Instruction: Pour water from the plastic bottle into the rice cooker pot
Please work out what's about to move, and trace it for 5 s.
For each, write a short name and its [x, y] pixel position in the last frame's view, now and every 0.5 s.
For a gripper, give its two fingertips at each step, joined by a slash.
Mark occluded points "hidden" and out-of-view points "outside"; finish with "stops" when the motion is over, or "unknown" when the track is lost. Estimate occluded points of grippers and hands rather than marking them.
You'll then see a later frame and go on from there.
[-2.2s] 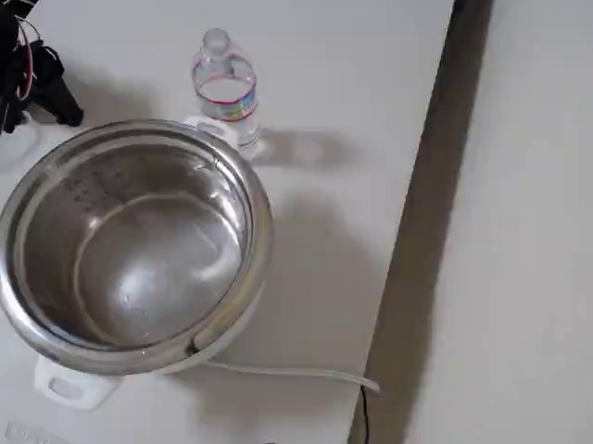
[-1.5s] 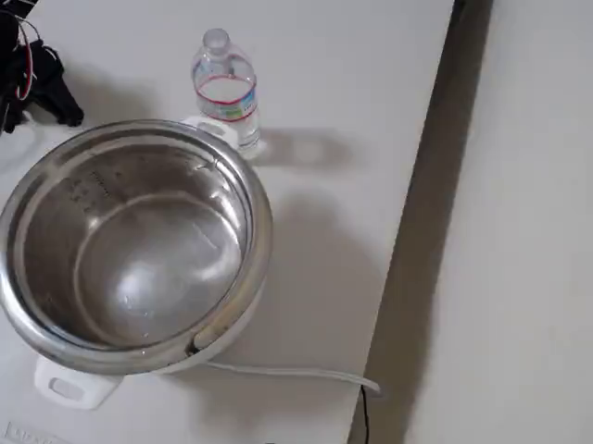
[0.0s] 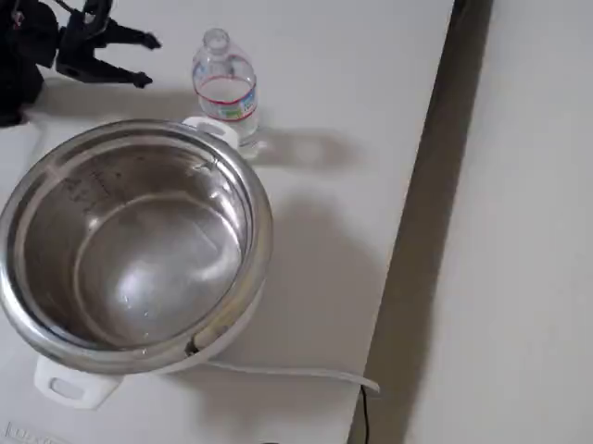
clear plastic water bottle: [228, 98] [233, 100] [237, 102] [242, 104] [192, 98] [155, 94] [167, 92] [174, 91] [162, 91] [156, 92] [151, 95]
black robot gripper: [150, 81]/[159, 45] [181, 101]/[191, 65] [212, 120]/[222, 84] [243, 140]/[254, 104] [215, 120]/[228, 84] [192, 104]/[207, 67] [190, 101]/[201, 64] [186, 98]/[196, 62] [176, 97]/[186, 60] [171, 98]/[182, 61] [167, 100]/[178, 63]

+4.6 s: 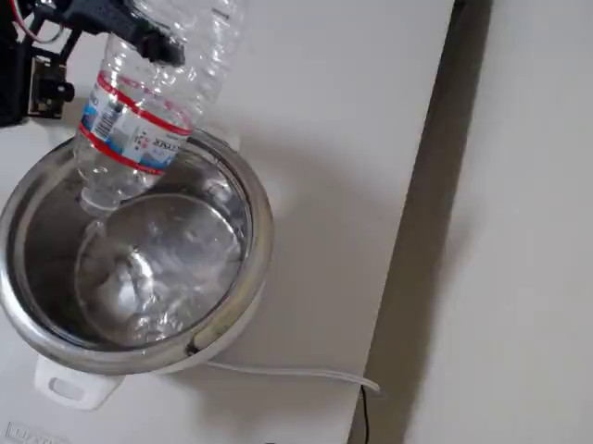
clear plastic water bottle: [155, 92] [150, 95] [145, 98] [141, 98] [139, 98] [139, 97] [189, 58] [238, 19] [213, 12] [207, 23] [231, 61]
black robot gripper: [170, 98]/[182, 61] [166, 100]/[177, 64] [161, 102]/[172, 67] [157, 102]/[167, 66] [154, 102]/[163, 65] [154, 101]/[163, 64] [192, 70]/[203, 33] [230, 40]/[244, 3] [202, 18]/[212, 1] [199, 29]/[207, 17] [232, 89]/[242, 60]

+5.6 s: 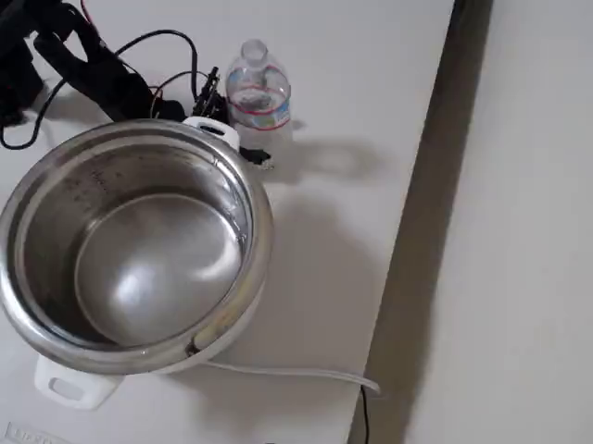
black robot gripper: [271, 161]/[284, 111] [242, 153]/[257, 99] [212, 146]/[230, 88] [182, 138]/[203, 76] [149, 135]/[166, 92] [117, 133]/[129, 108] [85, 130]/[92, 124] stops

